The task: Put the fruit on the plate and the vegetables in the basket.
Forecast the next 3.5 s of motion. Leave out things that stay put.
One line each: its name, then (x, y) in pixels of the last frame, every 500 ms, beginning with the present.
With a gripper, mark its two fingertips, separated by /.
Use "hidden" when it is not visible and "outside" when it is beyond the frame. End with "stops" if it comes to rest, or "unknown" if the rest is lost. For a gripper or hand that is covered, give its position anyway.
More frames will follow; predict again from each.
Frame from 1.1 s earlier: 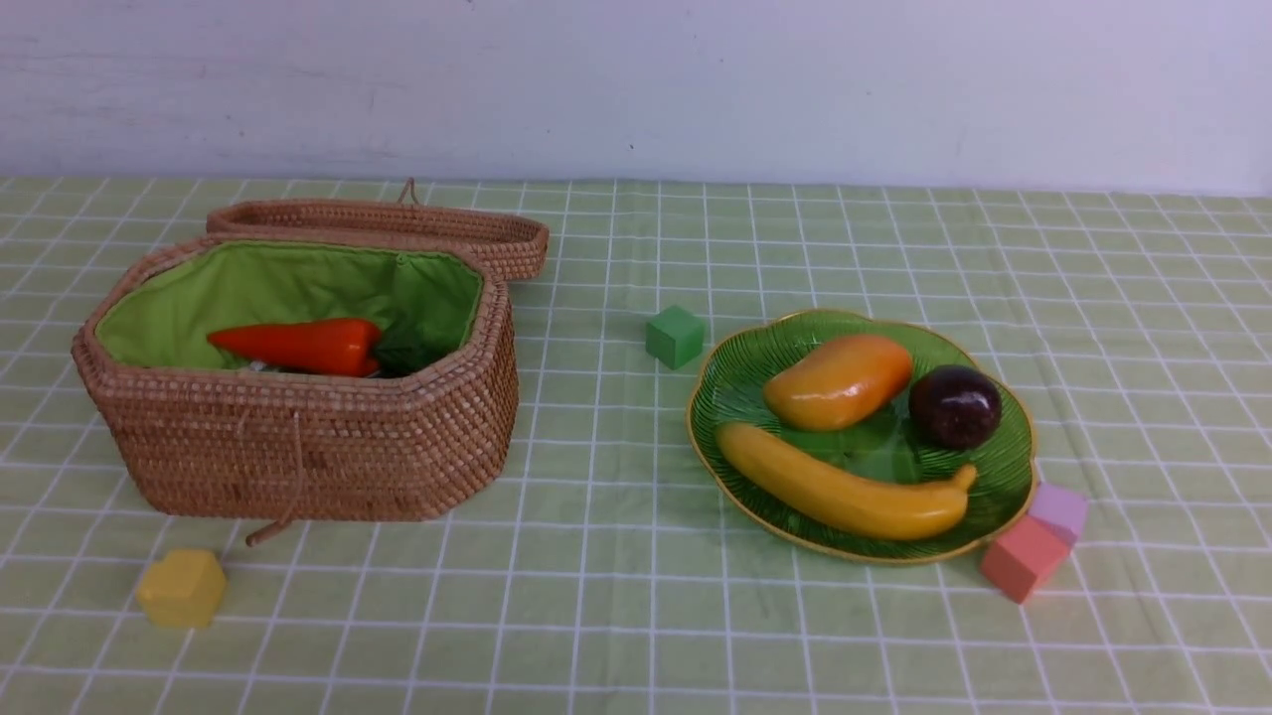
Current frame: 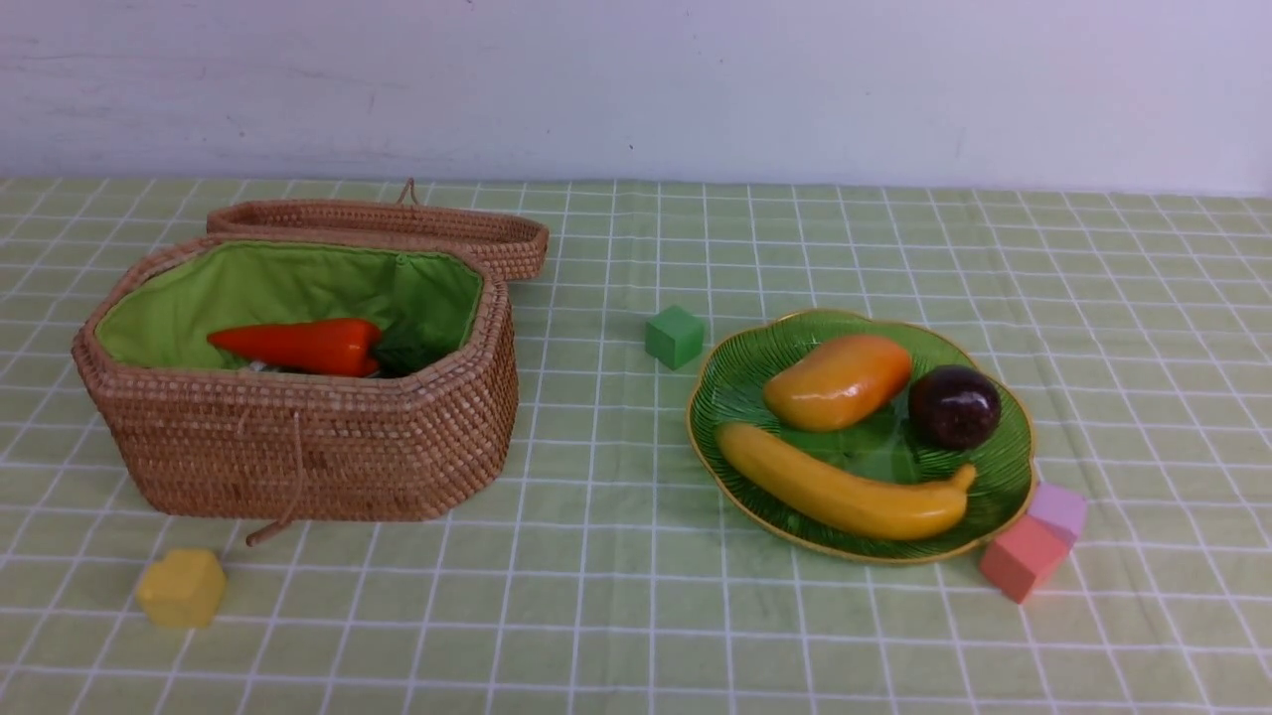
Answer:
robot's left gripper: outside outside outside (118, 710)/(118, 710) outside outside stops

